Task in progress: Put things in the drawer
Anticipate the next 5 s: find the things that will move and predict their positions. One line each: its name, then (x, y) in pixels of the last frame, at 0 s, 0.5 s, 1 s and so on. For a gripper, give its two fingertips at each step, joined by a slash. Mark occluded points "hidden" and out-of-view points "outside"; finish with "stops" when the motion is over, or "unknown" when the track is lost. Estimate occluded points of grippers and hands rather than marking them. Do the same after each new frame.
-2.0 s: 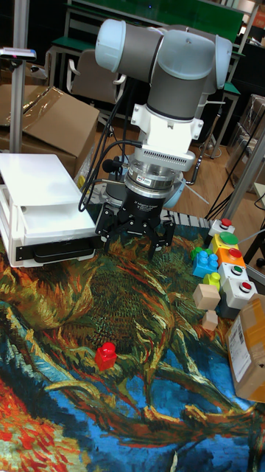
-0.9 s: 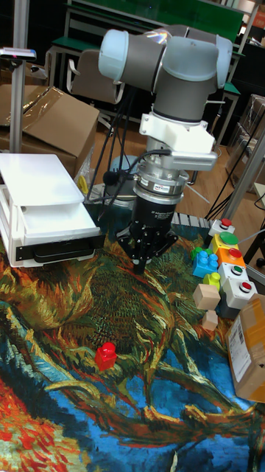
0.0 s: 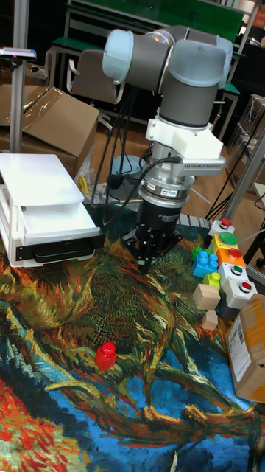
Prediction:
black two-finger gripper: (142, 273)/(146, 273) (146, 274)/(149, 273) (147, 277)/(151, 276) (148, 285)/(152, 284) (149, 292)/(153, 291) (146, 300)/(155, 298) (139, 310)/(152, 306) (128, 323)/(148, 316) (125, 333)/(149, 325) (123, 338)/(149, 331) (113, 341)/(140, 333)

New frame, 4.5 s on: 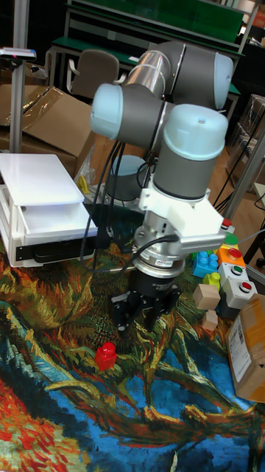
red toy block: (106, 357) (106, 357) (106, 357) (106, 357) (106, 357) (106, 357) (106, 357) (106, 357) (106, 357) (106, 357) (107, 351)
black two-finger gripper: (123, 338)/(149, 331) (113, 341)/(140, 333) (104, 343)/(130, 335) (98, 345)/(125, 338) (96, 348)/(124, 343) (94, 351)/(124, 348) (94, 354)/(124, 351) (95, 357)/(122, 352) (96, 360)/(120, 353) (97, 362)/(117, 355) (99, 357)/(118, 349)

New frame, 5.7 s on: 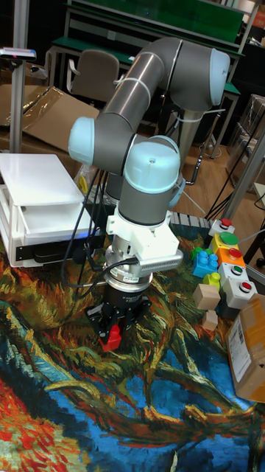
red toy block: (111, 339) (106, 339) (104, 333) (105, 320) (107, 305) (111, 286) (109, 271) (102, 250) (93, 239) (84, 227) (76, 218)
black two-finger gripper: (104, 343)/(120, 336) (100, 343)/(116, 336) (97, 337)/(114, 330) (99, 323)/(116, 316) (101, 309)/(118, 302) (105, 290)/(122, 284) (103, 274)/(120, 269) (95, 254)/(113, 250) (86, 242)/(103, 239) (76, 231)/(94, 228) (69, 221)/(86, 219)

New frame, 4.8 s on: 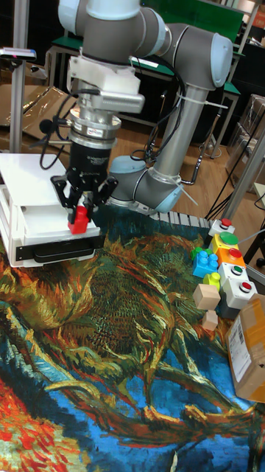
red toy block: (79, 221) (73, 214) (70, 214) (66, 216) (62, 217) (62, 223) (61, 229) (61, 234) (59, 237) (56, 239) (56, 240)
black two-finger gripper: (71, 224)/(88, 221) (66, 217)/(83, 215) (62, 216)/(80, 215) (58, 218)/(76, 217) (54, 220)/(72, 219) (54, 226)/(71, 224) (54, 231)/(71, 230) (53, 236)/(70, 234) (52, 235)/(72, 233) (50, 234)/(74, 232) (56, 227)/(75, 225)

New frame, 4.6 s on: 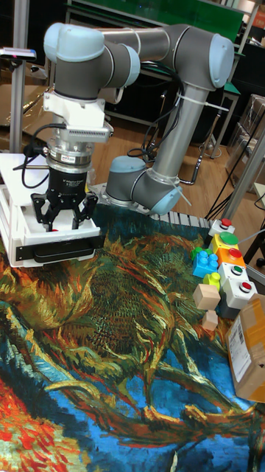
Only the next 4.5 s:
black two-finger gripper: (49, 234)/(75, 232) (57, 225)/(75, 224) (66, 215)/(76, 215) (73, 209)/(77, 209) (80, 217)/(84, 217) (87, 225)/(91, 224) (105, 236)/(108, 235) (130, 250)/(133, 249) (149, 270)/(153, 270) (149, 291)/(153, 290)

